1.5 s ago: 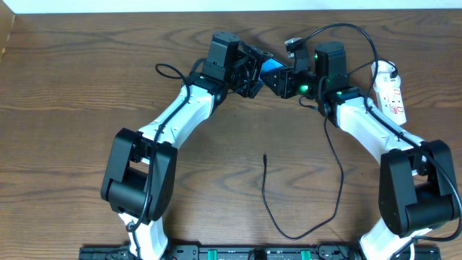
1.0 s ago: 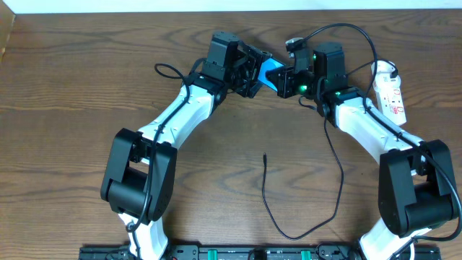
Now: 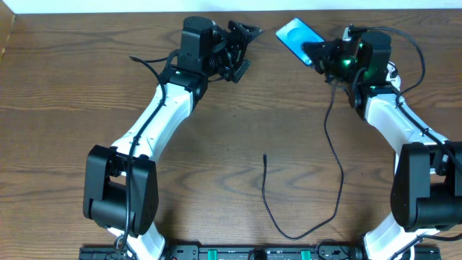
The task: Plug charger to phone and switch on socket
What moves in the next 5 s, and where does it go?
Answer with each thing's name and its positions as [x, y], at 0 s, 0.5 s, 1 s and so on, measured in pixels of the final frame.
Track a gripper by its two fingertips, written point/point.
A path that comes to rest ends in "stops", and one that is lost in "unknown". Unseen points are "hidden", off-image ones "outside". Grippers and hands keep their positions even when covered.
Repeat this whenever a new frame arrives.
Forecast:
blue-screen smartphone: [302, 42] [284, 41] [266, 39] [258, 40] [253, 41] [251, 41] [251, 43] [232, 39] [201, 43] [194, 53] [195, 57]
left gripper: [261, 30]/[249, 63] [256, 22]/[246, 55] [251, 14]/[242, 47] [249, 13]/[241, 43] [248, 18]/[240, 38] [244, 22]/[239, 34] [243, 25]/[239, 32] [224, 21]/[220, 29] [199, 24]/[197, 29] [198, 31]/[197, 34] [201, 33]/[199, 36]
right gripper: [302, 46]/[305, 51] [285, 44]/[288, 49] [267, 41]/[270, 46] [259, 41]/[262, 46] [253, 42]/[257, 47] [251, 42]/[255, 47] [252, 35]/[251, 56] [255, 29]/[253, 59] [272, 26]/[273, 48] [282, 30]/[284, 43] [279, 36]/[282, 43]

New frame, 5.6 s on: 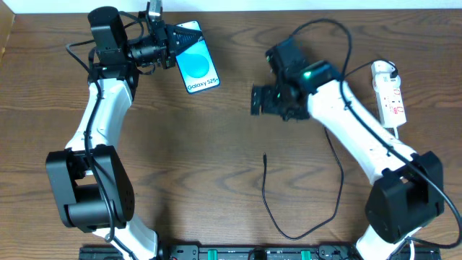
blue-screen smartphone: [195, 58] [195, 58] [195, 58] [195, 58] [195, 58] [195, 58] [195, 58] [191, 44] [189, 34] [188, 28] [195, 37]
black charging cable: [318, 165] [318, 165] [318, 165] [318, 165] [318, 165] [318, 165] [312, 155] [298, 128] [292, 118] [290, 120] [288, 122]
left gripper: [202, 34]/[200, 36] [202, 34]/[200, 36] [202, 34]/[200, 36] [202, 34]/[200, 36] [203, 34]/[201, 36] [203, 35]/[201, 37] [203, 33]/[201, 36] [200, 17]/[198, 20] [195, 6]/[194, 10] [192, 1]/[191, 5] [203, 9]/[201, 13]
right gripper: [254, 87]/[253, 113] [253, 131]/[257, 152] [255, 162]/[278, 170] [257, 168]/[280, 172] [262, 166]/[274, 168] [265, 165]/[269, 166] [253, 144]/[257, 146] [238, 96]/[239, 99] [231, 83]/[232, 87] [222, 90]/[224, 94] [216, 96]/[218, 99]

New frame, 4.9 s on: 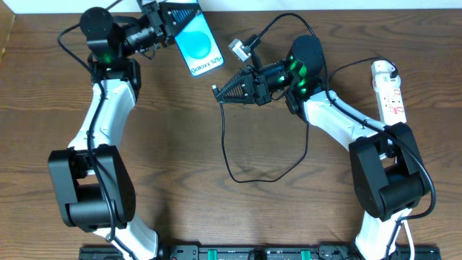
blue-screen smartphone: [192, 35] [206, 43] [207, 43] [207, 43] [207, 43] [204, 42] [204, 45] [205, 52] [209, 51] [209, 77] [235, 112]
black charging cable: [288, 122] [288, 121] [289, 121] [290, 121] [290, 121] [288, 120] [287, 121] [287, 123] [289, 123] [292, 134] [301, 156]
left gripper: [199, 7]/[197, 12] [217, 15]/[215, 19] [218, 16]/[216, 19] [218, 16]/[216, 20] [218, 16]/[215, 19] [216, 14]/[214, 18] [217, 19]/[214, 23] [221, 30]/[219, 33] [219, 26]/[217, 30] [218, 56]/[215, 59] [246, 95]/[242, 97]
right gripper: [217, 96]/[218, 100] [216, 95]/[217, 98] [217, 94]/[219, 97] [220, 94]/[221, 98] [222, 92]/[223, 96] [218, 90]/[219, 94] [215, 90]/[217, 95] [227, 67]/[220, 88] [248, 52]/[254, 63] [261, 57]/[263, 61] [270, 55]/[271, 58]

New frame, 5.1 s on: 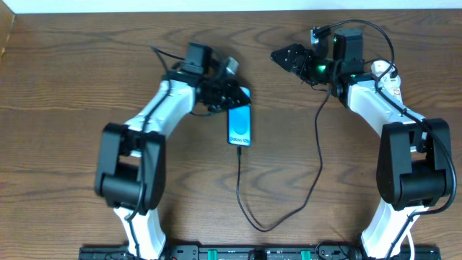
blue-screen smartphone: [239, 117] [255, 126] [263, 131] [264, 129] stops
black charging cable: [302, 159] [311, 163] [315, 165] stops
left gripper: [250, 100]/[246, 103] [265, 111]/[261, 113] [271, 116]/[267, 118] [277, 112]/[270, 115] [283, 108]/[274, 111] [267, 101]/[262, 106] [240, 86]/[240, 99] [205, 63]/[207, 79] [198, 66]/[201, 84] stops
right gripper: [271, 55]/[272, 58] [273, 54]/[274, 57] [273, 55]/[274, 58] [273, 56]/[274, 59] [273, 57]/[274, 60] [273, 57]/[274, 60] [273, 57]/[274, 60] [273, 59]/[274, 62] [272, 59]/[273, 62] [288, 43]/[288, 53] [351, 14]/[349, 36]

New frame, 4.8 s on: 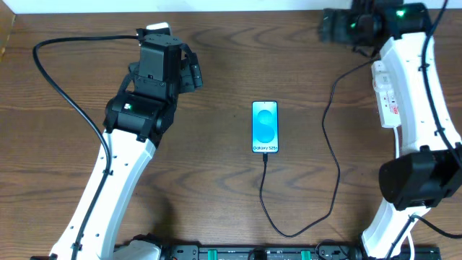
right gripper: [323, 14]/[321, 38] [400, 22]/[399, 39] [430, 54]/[434, 59] [401, 67]/[403, 71] [384, 74]/[386, 78] [374, 77]/[376, 81] [372, 78]/[373, 82] [369, 81]/[371, 85] [372, 80]/[373, 84] [368, 80]/[369, 84] [367, 80]/[368, 84]

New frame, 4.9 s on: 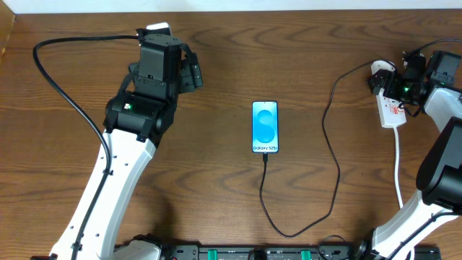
right gripper: [367, 80]/[368, 84] [367, 80]/[369, 84] [367, 79]/[369, 84] [367, 79]/[368, 85] [366, 78]/[368, 85] [367, 76]/[368, 84] [367, 75]/[368, 83] [367, 74]/[366, 83] [359, 78]/[359, 87] [382, 70]/[381, 80] [416, 59]/[410, 75]

